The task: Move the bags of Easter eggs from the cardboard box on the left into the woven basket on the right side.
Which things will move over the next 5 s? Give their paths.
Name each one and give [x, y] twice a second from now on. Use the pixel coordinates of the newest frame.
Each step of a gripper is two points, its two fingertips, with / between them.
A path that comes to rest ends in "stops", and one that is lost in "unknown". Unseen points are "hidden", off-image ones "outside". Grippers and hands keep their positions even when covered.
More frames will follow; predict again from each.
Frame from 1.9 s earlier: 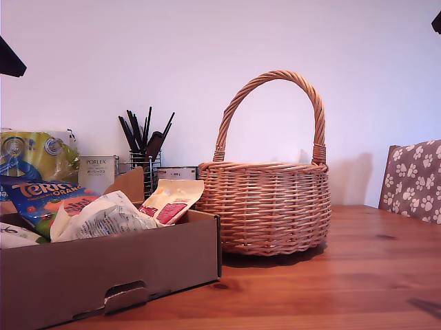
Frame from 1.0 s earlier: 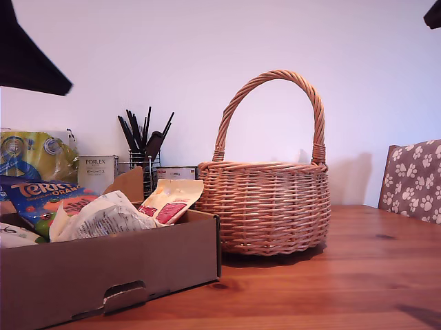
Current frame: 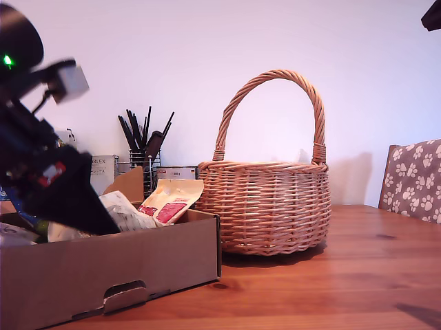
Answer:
white and brown egg bag: [107, 228] [110, 222] [135, 172] [209, 76] [237, 89] [250, 114] hidden hidden hidden hidden hidden
left gripper: [127, 242]/[114, 230] [133, 234]/[127, 228] [155, 162]/[151, 158] [220, 65]/[216, 63] [249, 81]/[244, 79] [261, 106]/[256, 104] [274, 112]/[259, 109] [258, 121]/[242, 117] [187, 114]/[175, 111] [103, 93]/[95, 92] [59, 106]/[38, 112]

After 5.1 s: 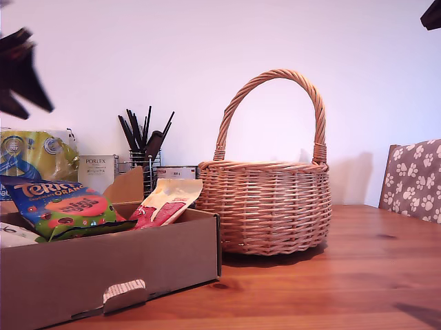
blue Terry's mini eggs bag: [65, 209] [65, 209] [65, 209] [74, 201] [82, 194] [90, 189] [116, 161] [172, 96] [217, 91] [231, 113] [237, 132]
left gripper: [52, 110]/[28, 118] [64, 137]/[36, 144] [63, 184]/[32, 187] [85, 183]/[63, 183] [107, 182]/[94, 180] [108, 187]/[102, 183] [129, 165]/[126, 161] [188, 97]/[184, 94] [232, 93]/[228, 91] [243, 114]/[239, 112] [249, 139]/[245, 136]
right gripper: [420, 19]/[427, 30] [419, 24]/[426, 35] [416, 32]/[423, 42] stops

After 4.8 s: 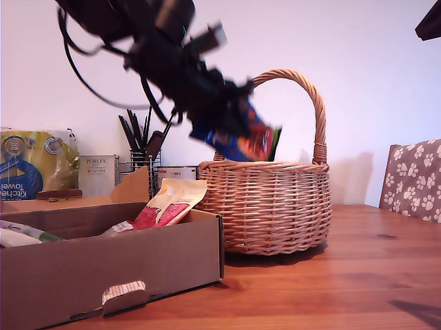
blue Terry's mini eggs bag: [236, 132] [238, 133] [241, 168] [265, 177] stops
red and cream Maltesers bag: [161, 212] [161, 212] [161, 212] [161, 212] [161, 212] [161, 212] [161, 212] [161, 212] [161, 212] [161, 212] [147, 212]
left gripper: [249, 135]/[245, 133] [249, 143]/[245, 141] [249, 146]/[240, 145] [274, 168]/[262, 164] [221, 106]/[209, 104] [165, 133]/[155, 130] [108, 161]/[101, 155] [139, 190]/[129, 183] [169, 219]/[156, 211] [177, 249]/[158, 240] [158, 255]/[148, 249]

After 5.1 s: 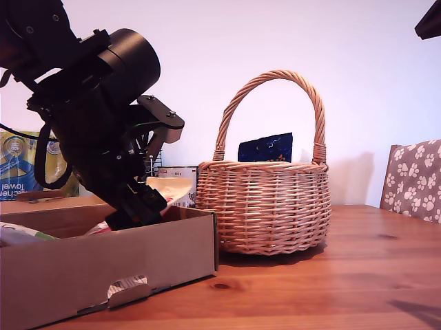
blue Terry's mini eggs bag: [265, 177] [265, 177] [265, 177] [265, 177] [265, 177] [267, 177] [266, 177] hidden hidden [247, 179] [247, 179]
red and cream Maltesers bag: [143, 212] [125, 204] [142, 131] [195, 80] [245, 100] [275, 129] [270, 120] [265, 141] [261, 164] [259, 169] [259, 171]
left gripper: [153, 254]/[146, 250] [132, 225]/[127, 220] [152, 120]/[147, 117] [202, 53]/[198, 53] [256, 69]/[251, 69] [276, 105]/[271, 105] [277, 87]/[273, 86] [275, 120]/[271, 119] [271, 160]/[264, 158] [263, 176]/[251, 171] [238, 124]/[226, 120]

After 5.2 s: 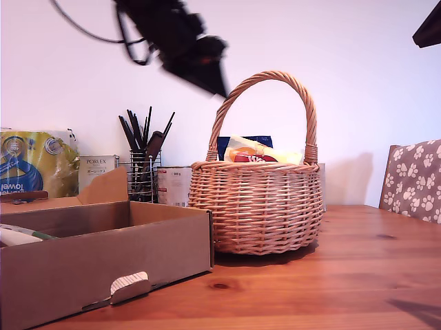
red and cream Maltesers bag: [259, 171] [260, 178] [260, 187] stops
white and green egg bag: [19, 243] [19, 243] [19, 243] [19, 244] [19, 245] [21, 244] [26, 242] [33, 239] stops
left gripper: [227, 97]/[216, 93] [136, 126]/[130, 124] [76, 136]/[68, 137] [73, 177]/[60, 176] [60, 229]/[46, 222] [50, 258]/[38, 248] [43, 252]/[37, 246] [70, 193]/[65, 192] [82, 200]/[65, 202] [68, 253]/[52, 243] [61, 258]/[52, 250]

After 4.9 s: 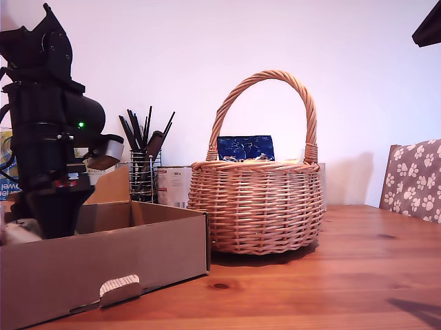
white and green egg bag: [33, 239] [32, 232] [122, 178] [212, 124] [225, 141] [238, 163] [242, 175] stops
left gripper: [62, 260]/[52, 251] [56, 252]/[51, 245] [146, 183]/[137, 180] [235, 115]/[224, 114] [253, 138]/[236, 140] [269, 167]/[245, 169] [270, 174]/[239, 177] [254, 150]/[226, 152] [205, 126]/[184, 127] [156, 101]/[142, 101] [117, 81]/[109, 81]
right gripper: [412, 36]/[419, 47] [412, 36]/[419, 47] [412, 36]/[419, 47] [411, 36]/[418, 47] [410, 41]/[417, 51] [409, 43]/[417, 54] [409, 43]/[417, 54] [408, 44]/[416, 54] [404, 48]/[410, 57] [400, 52]/[405, 60] [397, 56]/[400, 63]

